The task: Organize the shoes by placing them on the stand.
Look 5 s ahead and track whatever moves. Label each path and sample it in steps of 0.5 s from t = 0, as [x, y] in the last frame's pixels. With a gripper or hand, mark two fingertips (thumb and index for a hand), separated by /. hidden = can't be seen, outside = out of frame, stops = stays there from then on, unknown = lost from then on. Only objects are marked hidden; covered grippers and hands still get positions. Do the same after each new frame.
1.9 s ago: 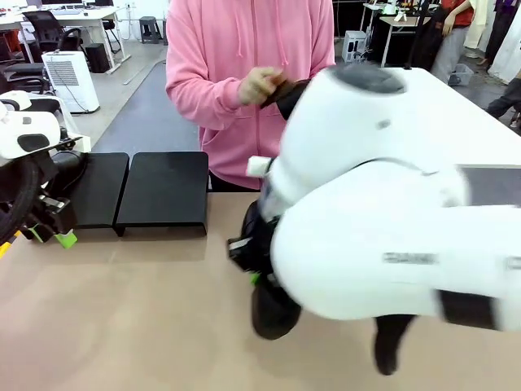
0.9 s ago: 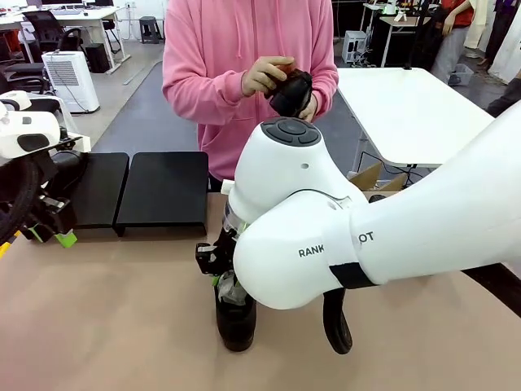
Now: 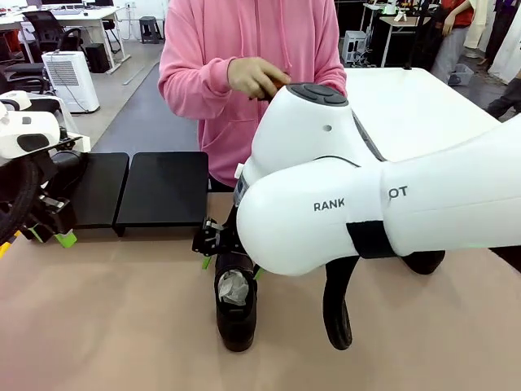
black leather shoe: [236, 293] [236, 293] [236, 293] [236, 293] [236, 293] [236, 293] [236, 293] [236, 293] [222, 283] [204, 271] [152, 219]
black leather shoe: [291, 104] [293, 114] [294, 124] [295, 127] [299, 116] [299, 94] [310, 87] [315, 85] [317, 86] [318, 89] [319, 92]
brown wooden shoe brush: [273, 88] [279, 100] [286, 112] [291, 112] [282, 112] [277, 81] [289, 75] [294, 67] [295, 64] [296, 62] [292, 72]
hand on the left: [290, 80]/[278, 95] [289, 91]/[286, 104] [289, 102]/[294, 114] [297, 100]/[307, 108] [285, 98]/[293, 111] [275, 71]/[279, 91] [294, 61]/[292, 81] [302, 53]/[296, 72] [305, 50]/[299, 69] [308, 49]/[302, 68] [305, 61]/[298, 77]
hand on the right: outside outside [317, 113]/[324, 119] [316, 112]/[323, 118] [320, 105]/[325, 111] [321, 101]/[318, 112] [323, 105]/[314, 115] [329, 101]/[315, 110] [322, 102]/[309, 107] [312, 104]/[300, 106] [315, 107]/[303, 106]
robot's left gripper: [70, 243]/[49, 237] [70, 243]/[49, 237] [80, 248]/[60, 242] [156, 288]/[129, 288] [200, 291]/[176, 292] [218, 280]/[195, 283] [226, 296]/[203, 299] [228, 304]/[216, 305] [220, 306]/[218, 306] [201, 295]/[199, 295] [115, 222]/[114, 221]
robot's right gripper: [253, 275]/[206, 262] [251, 276]/[204, 263] [290, 260]/[244, 243] [339, 259]/[294, 238] [332, 259]/[287, 239] stops

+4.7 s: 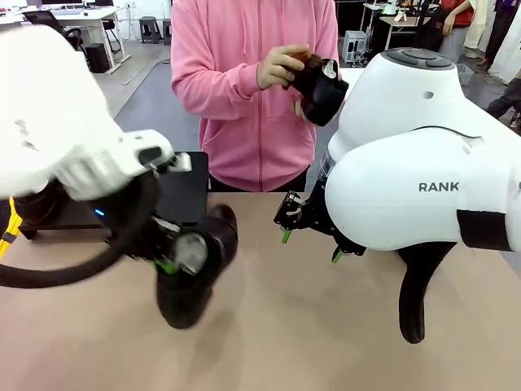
black leather shoe: [197, 266] [122, 187] [96, 171] [97, 170] [97, 171] [95, 174] [94, 181] stops
black leather shoe: [319, 90] [319, 94] [315, 97] [325, 105] [323, 106] [326, 99] [332, 89] [334, 88] [330, 94] [326, 101] [323, 107]
brown wooden shoe brush: [296, 62] [289, 78] [300, 68] [299, 89] [303, 86] [301, 87] [296, 91] [302, 89] [300, 88] [296, 87] [296, 89]
hand on the left: [309, 49]/[304, 68] [302, 69]/[295, 84] [314, 55]/[304, 72] [310, 80]/[301, 94] [314, 77]/[305, 93] [313, 77]/[305, 94] [302, 78]/[305, 91] [306, 77]/[312, 90] [307, 77]/[308, 92] [305, 77]/[301, 94] [309, 79]/[301, 94]
hand on the right: [308, 104]/[296, 106] [319, 108]/[308, 106] [328, 112]/[313, 116] [335, 122]/[323, 126] [336, 125]/[323, 125] [333, 117]/[322, 115] [335, 118]/[322, 108] [334, 118]/[318, 110] [330, 122]/[313, 115] [324, 128]/[309, 119] [328, 128]/[313, 126]
robot's left gripper: [173, 273]/[171, 273] [89, 193]/[87, 193] [67, 183]/[66, 183] [69, 185]/[68, 185] [73, 183]/[71, 183] [75, 186]/[73, 186] [77, 189]/[68, 190] [84, 186]/[56, 190] [86, 186]/[55, 190] [86, 186]/[55, 190] [78, 150]/[45, 152]

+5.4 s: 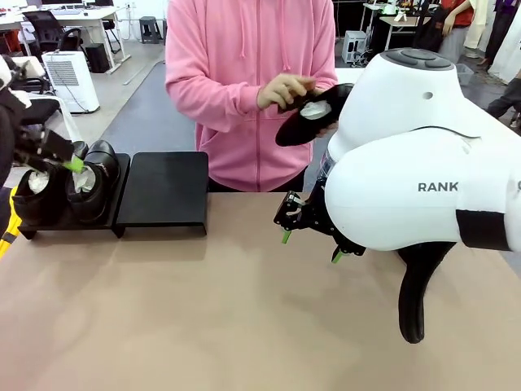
black leather shoe: [321, 112] [320, 116] [319, 115] [318, 113] [319, 104] [314, 98] [310, 96] [315, 101] [305, 104] [298, 108] [294, 108]
brown wooden shoe brush: [299, 94] [311, 95] [312, 91] [296, 99] [290, 94] [291, 86] [289, 82] [277, 87] [242, 106] [228, 116] [234, 119]
hand on the left: [314, 81]/[305, 94] [324, 82]/[315, 98] [327, 79]/[318, 95] [303, 87]/[302, 100] [291, 82]/[297, 92] [296, 78]/[296, 93] [298, 75]/[294, 93] [284, 81]/[282, 99] [246, 96]/[244, 113] [230, 103]/[230, 121] [234, 106]/[236, 124]
hand on the right: [335, 125]/[321, 132] [336, 127]/[321, 136] [339, 113]/[319, 136] [337, 96]/[314, 134] [331, 105]/[307, 127] [322, 111]/[304, 125] [316, 114]/[301, 123] [317, 114]/[302, 123] [319, 101]/[299, 122] [315, 98]/[295, 125] [313, 98]/[291, 125]
robot's left gripper: [78, 164]/[46, 164] [107, 238]/[84, 240] stops
robot's right gripper: [332, 260]/[287, 239] [332, 259]/[287, 239] [342, 256]/[297, 239] [401, 203]/[357, 200] [420, 202]/[378, 201] [436, 199]/[394, 201] [463, 198]/[428, 207] [453, 222]/[424, 231] [449, 227]/[421, 235] [434, 230]/[419, 233] [422, 233]/[420, 234]

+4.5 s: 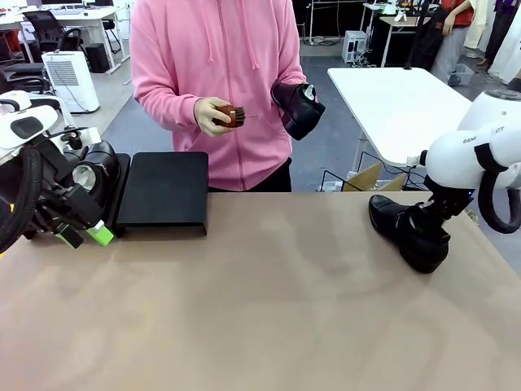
black leather shoe: [409, 233] [409, 233] [415, 212] [380, 221] [344, 231] [306, 244] [272, 268] [260, 284] [256, 291] stops
black leather shoe: [298, 108] [294, 108] [335, 112] [374, 155] [413, 199] [444, 234] [444, 234] [444, 234] [444, 234] hidden hidden
brown wooden shoe brush: [228, 116] [234, 119] [249, 122] [255, 126] [260, 130] [265, 133] [260, 131] [245, 130] stops
hand on the left: [230, 103]/[230, 121] [234, 106]/[236, 124] [250, 110]/[252, 128] [257, 114]/[257, 133] [263, 118]/[261, 137] [269, 121]/[265, 141] [264, 120]/[260, 140] [247, 119]/[246, 139] stops
hand on the right: [315, 98]/[295, 125] [313, 98]/[291, 125] [344, 95]/[323, 123] outside outside outside outside outside outside outside outside
robot's right gripper: [434, 230]/[419, 233] [422, 233]/[420, 234] [432, 209]/[430, 209] [381, 217]/[379, 217] [336, 232]/[333, 232] [328, 244]/[325, 244] [286, 273]/[283, 273] [276, 287]/[273, 287] [277, 292]/[267, 291] [293, 279]/[261, 273] [305, 283]/[261, 274]

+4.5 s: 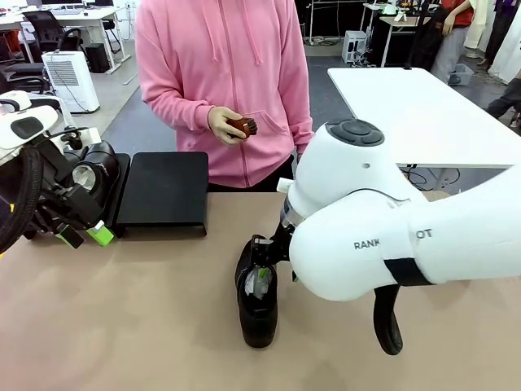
brown wooden shoe brush: [242, 128] [244, 129] [247, 131] [249, 132] [252, 134] [254, 135] stops
hand on the left: [242, 117]/[245, 136] [243, 119]/[247, 139] [245, 121]/[249, 142] [247, 123]/[252, 144] [248, 125]/[254, 147] [250, 127]/[256, 150] [251, 128]/[258, 153] stops
robot's left gripper: [106, 241]/[81, 243] [106, 241]/[81, 243] [106, 241]/[81, 243] [115, 245]/[86, 245] [126, 246]/[94, 245] [126, 246]/[94, 245] [135, 244]/[101, 245] [178, 249]/[136, 245] [241, 276]/[198, 278] [289, 285]/[246, 287] [305, 291]/[266, 290]
robot's right gripper: [293, 279]/[261, 273] [305, 283]/[261, 274] [303, 282]/[260, 273] [335, 260]/[289, 249] [410, 240]/[366, 218] [411, 248]/[367, 225] stops

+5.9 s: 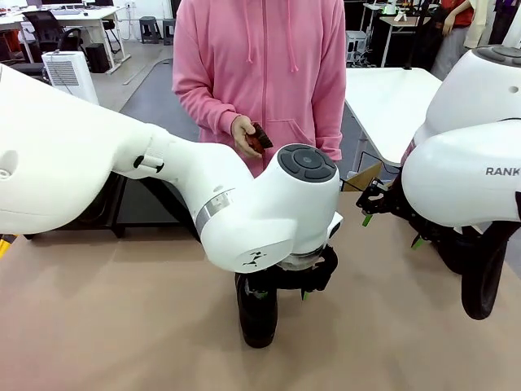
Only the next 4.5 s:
black leather shoe: [256, 291] [256, 291] [256, 291] [234, 269] [198, 231] [163, 193] [141, 171] [141, 176] [140, 179] [140, 182]
robot's left gripper: [303, 294]/[268, 293] [287, 291]/[270, 290] [277, 293]/[275, 292] [268, 287]/[266, 286] [184, 193]/[182, 193] [155, 166]/[153, 166] [151, 169]/[150, 169] [153, 176]/[152, 176] [152, 182]/[150, 181] [156, 185]/[144, 183]

